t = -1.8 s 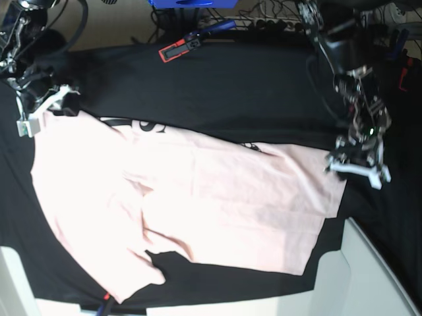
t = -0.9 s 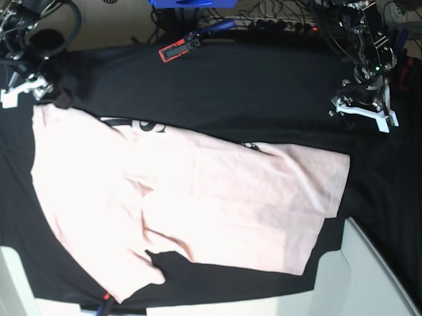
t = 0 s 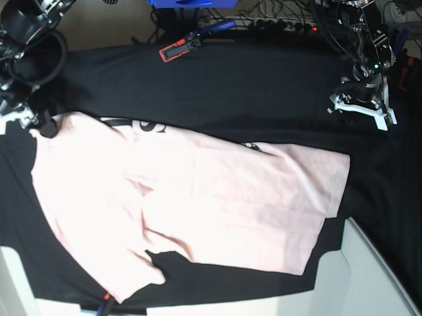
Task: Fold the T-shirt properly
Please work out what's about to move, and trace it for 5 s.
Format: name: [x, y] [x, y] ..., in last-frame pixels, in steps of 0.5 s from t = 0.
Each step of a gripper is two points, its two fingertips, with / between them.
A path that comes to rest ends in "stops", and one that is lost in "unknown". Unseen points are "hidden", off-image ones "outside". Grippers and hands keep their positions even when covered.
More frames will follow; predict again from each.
pale pink T-shirt: [175, 196] [175, 196] [175, 196] [175, 196] [175, 196] [176, 195] [177, 190] [179, 180] [181, 169] [183, 157] [183, 152]
robot's left gripper: [355, 111]/[338, 120] [348, 114]/[332, 123] [351, 132]/[338, 144] [341, 141]/[329, 155] [338, 154]/[328, 168] [327, 159]/[325, 163] [332, 137]/[332, 138] [337, 119]/[336, 120] [342, 98]/[342, 99] [345, 79]/[344, 80] [347, 76]/[346, 76]
robot's right gripper: [55, 134]/[49, 124] [62, 122]/[62, 121] [63, 121]/[63, 120] [65, 120]/[65, 118] [66, 118]/[66, 117] [66, 119]/[66, 117] [47, 119]/[47, 118] [40, 121]/[40, 120] [34, 110]/[33, 109] [37, 87]/[36, 86] [38, 77]/[37, 76]

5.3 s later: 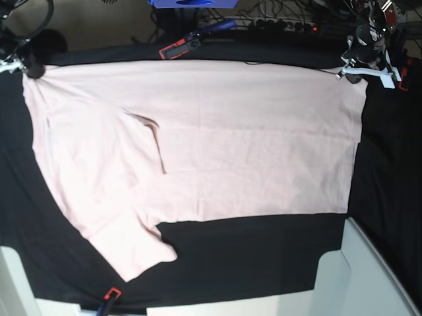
robot's left gripper: [347, 76]/[347, 76] [380, 50]/[373, 60] [407, 74]/[400, 84] [401, 127]/[390, 134] [391, 132]/[378, 136] [392, 131]/[378, 135] [392, 130]/[378, 134] [391, 126]/[377, 129] [402, 121]/[389, 126] stops
robot's right gripper: [40, 74]/[39, 73] [38, 86]/[33, 69] [5, 96]/[0, 78] [34, 178]/[17, 171] [50, 200]/[32, 193] [64, 180]/[47, 170] [58, 180]/[37, 176] [72, 182]/[49, 183] [74, 193]/[50, 195] [71, 192]/[56, 194] [63, 192]/[58, 193]

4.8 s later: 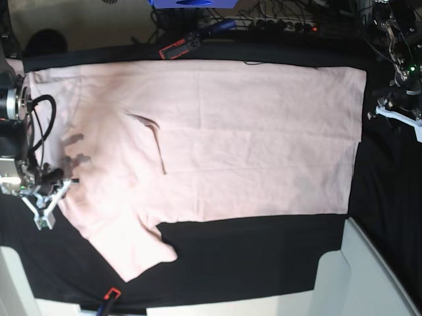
robot's left gripper: [402, 121]/[389, 126] [402, 121]/[389, 126] [402, 122]/[389, 126] [397, 126]/[381, 133] [371, 148]/[355, 158] [357, 165]/[341, 173] [349, 172]/[333, 180] [371, 138]/[356, 148] [376, 175]/[361, 186] [358, 177]/[343, 187] [354, 172]/[339, 183]
robot's right gripper: [63, 192]/[62, 192] [63, 193]/[42, 194] [60, 186]/[54, 186] [59, 186]/[57, 186] stops

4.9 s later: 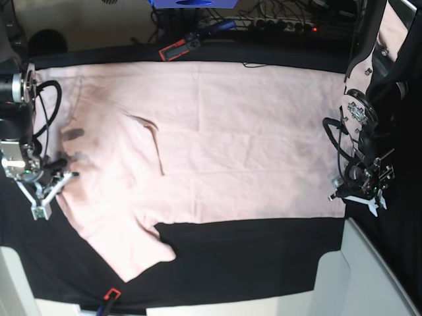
robot's left gripper: [354, 173]/[338, 183] [357, 169]/[342, 179] [348, 174]/[344, 176] [351, 176]/[350, 177] [354, 171]/[353, 172] [368, 175]/[368, 175] [368, 172]/[368, 172] [362, 182]/[362, 182] [364, 175]/[350, 184] [353, 172]/[339, 181] [330, 174]/[329, 174]
robot's right gripper: [60, 185]/[58, 185] [60, 185]/[58, 185] [60, 185]/[58, 185] [57, 188]/[56, 188] [52, 196]/[51, 196] [50, 191]/[49, 191] [46, 188]/[45, 187] stops

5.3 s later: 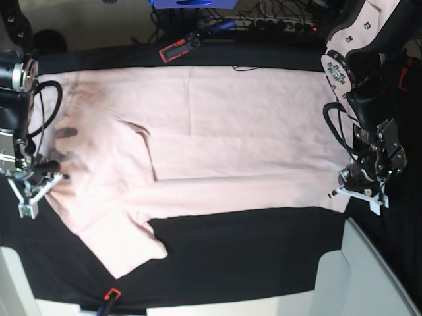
pale pink T-shirt: [175, 151] [177, 147] [177, 144] [174, 137] [170, 129] [168, 124] stops
robot's left gripper: [340, 180]/[339, 180] [345, 166]/[345, 167] [356, 165]/[356, 166] [355, 162]/[355, 163] [354, 126]/[353, 126] [351, 121]/[350, 121] [340, 118]/[340, 118] stops
robot's right gripper: [48, 187]/[47, 187] [46, 194]/[45, 194] [43, 187]/[42, 186] [33, 173]/[32, 173] [45, 150]/[44, 150] [43, 145]/[30, 142] [34, 169]/[19, 167] [99, 202]/[85, 206] [104, 194]/[90, 197] [106, 196]/[106, 196] [102, 189]/[101, 189]

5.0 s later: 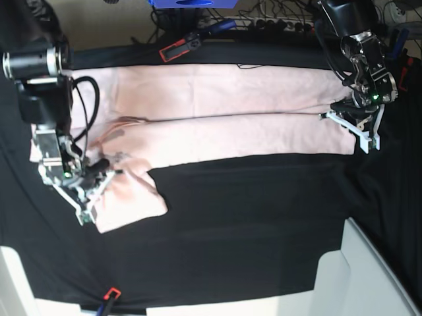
pale pink T-shirt: [169, 122] [171, 121] [174, 117] [181, 112] [184, 109] [184, 108] [185, 107] [185, 103] [187, 104] stops
robot's left gripper: [339, 117]/[339, 117] [339, 118]/[339, 118] [348, 119]/[347, 119] [350, 113]/[350, 113] [351, 112]/[350, 112] [351, 112]/[350, 112] [353, 112]/[352, 112] [358, 98]/[357, 98] [361, 120]/[361, 120] [369, 126]/[352, 127] [370, 140]/[354, 143]
robot's right gripper: [102, 189]/[101, 189] [89, 193]/[88, 193] [81, 176]/[80, 176] [74, 143]/[73, 144] [66, 117]/[65, 117] [58, 106]/[57, 106] [65, 98]/[64, 98] [65, 96]/[64, 96] [66, 93]/[65, 93] [72, 93]/[71, 93] [72, 93]/[71, 93]

